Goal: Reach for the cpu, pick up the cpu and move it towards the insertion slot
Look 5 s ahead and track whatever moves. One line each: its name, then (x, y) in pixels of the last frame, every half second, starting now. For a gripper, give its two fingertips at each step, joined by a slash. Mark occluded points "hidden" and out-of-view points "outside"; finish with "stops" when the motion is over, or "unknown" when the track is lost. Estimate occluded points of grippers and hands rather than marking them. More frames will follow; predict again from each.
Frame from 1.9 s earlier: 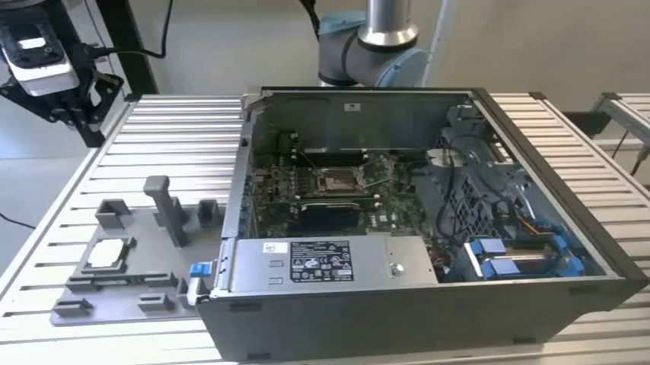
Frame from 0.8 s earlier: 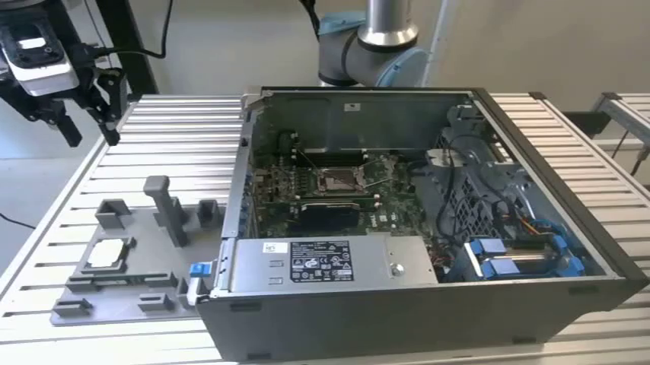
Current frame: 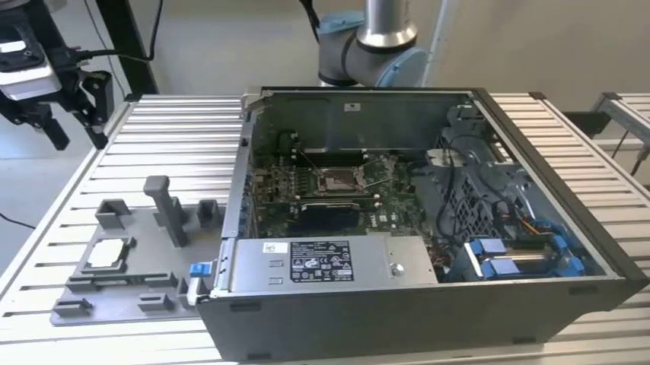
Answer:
gripper: (82, 141)/(82, 141) (75, 153)/(75, 153) (75, 155)/(75, 155) (106, 148)/(33, 148) (107, 150)/(35, 150) (110, 155)/(38, 155) (112, 160)/(42, 160) (113, 162)/(43, 162) (113, 162)/(43, 162) (115, 165)/(45, 166) (117, 170)/(49, 170)

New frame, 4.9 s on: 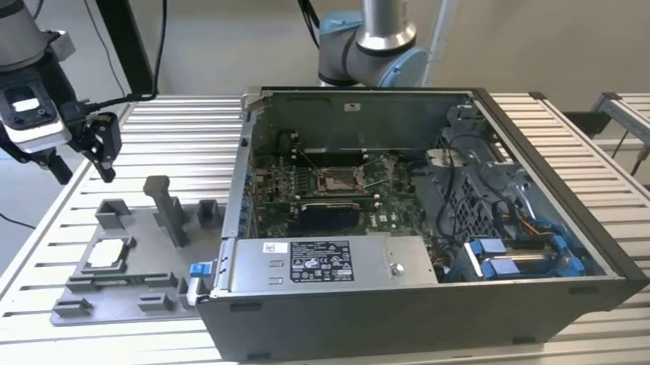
gripper: (117, 169)/(48, 169) (119, 174)/(51, 174) (119, 182)/(52, 183) (119, 194)/(51, 195) (120, 198)/(53, 199) (120, 203)/(54, 204) (120, 211)/(55, 212) (120, 216)/(55, 218) (120, 219)/(56, 222) (121, 223)/(57, 226) (122, 226)/(59, 230)

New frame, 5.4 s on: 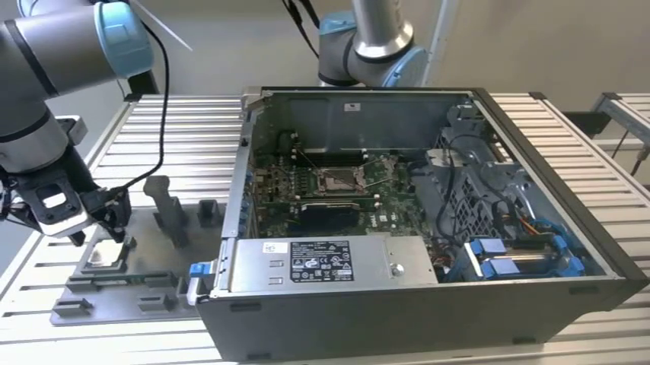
gripper: (124, 229)/(61, 233) (125, 233)/(63, 236) (126, 237)/(65, 241) (127, 240)/(67, 244) (128, 241)/(67, 245) (128, 241)/(67, 245) (128, 241)/(68, 245) (128, 241)/(68, 245) (102, 248)/(102, 248) stops

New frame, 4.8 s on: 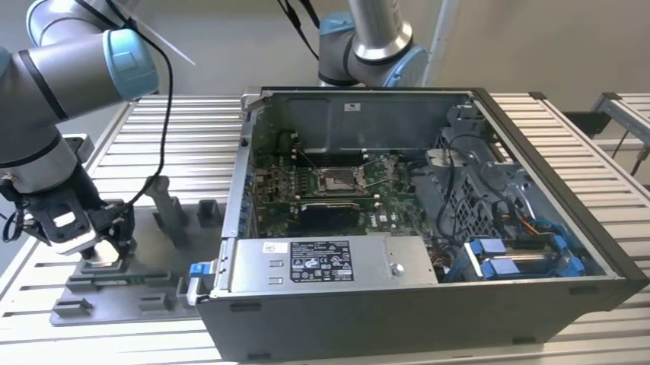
silver square CPU: (106, 253) (102, 249) (98, 244) (94, 239) (90, 234) (86, 229) (82, 224) (78, 219) (73, 213) (69, 208) (64, 202)
gripper: (102, 248)/(102, 248) (101, 246)/(101, 246) (97, 241)/(97, 241) (93, 235)/(93, 235) (90, 231)/(90, 231) (86, 226)/(86, 226) (83, 221)/(83, 221) (79, 215)/(79, 215) (75, 210)/(75, 210) (72, 205)/(72, 205) (68, 199)/(68, 199)

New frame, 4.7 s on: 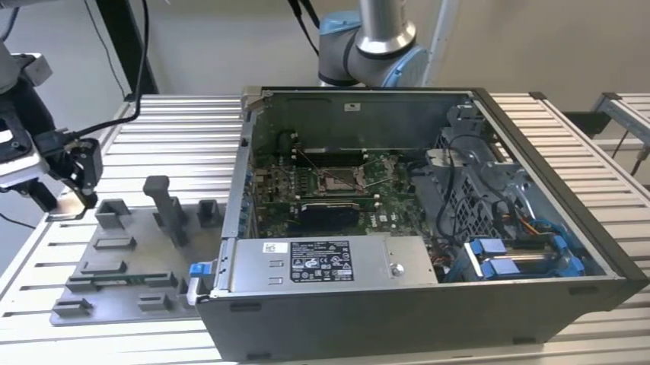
silver square CPU: (67, 206) (62, 199) (57, 194) (53, 188) (48, 182) (42, 175) (38, 170) (27, 158) (20, 148) (16, 143) (13, 138)
gripper: (70, 202)/(70, 202) (66, 197)/(66, 197) (62, 191)/(62, 191) (58, 185)/(58, 185) (53, 179)/(53, 179) (49, 172)/(49, 172) (44, 166)/(44, 166) (37, 155)/(37, 155) (28, 143)/(28, 143) (24, 137)/(24, 137) (22, 134)/(22, 134)

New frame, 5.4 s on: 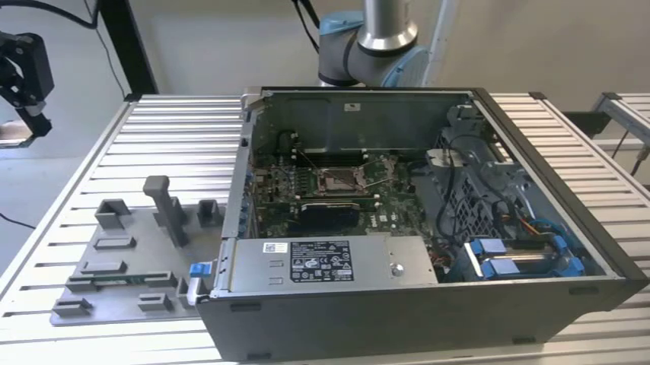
silver square CPU: (10, 134) (17, 133) (24, 133) (31, 132) (40, 131) (57, 130) (72, 130) (91, 129) (111, 129) (129, 128) (142, 128)
gripper: (21, 132)/(21, 132) (19, 129)/(19, 129) (22, 129)/(22, 129) (35, 129)/(35, 129) (51, 129)/(51, 129) (68, 130)/(68, 130) (86, 130)/(86, 130) (103, 130)/(103, 130) (121, 130)/(121, 130) (138, 131)/(138, 131) (154, 131)/(154, 131)

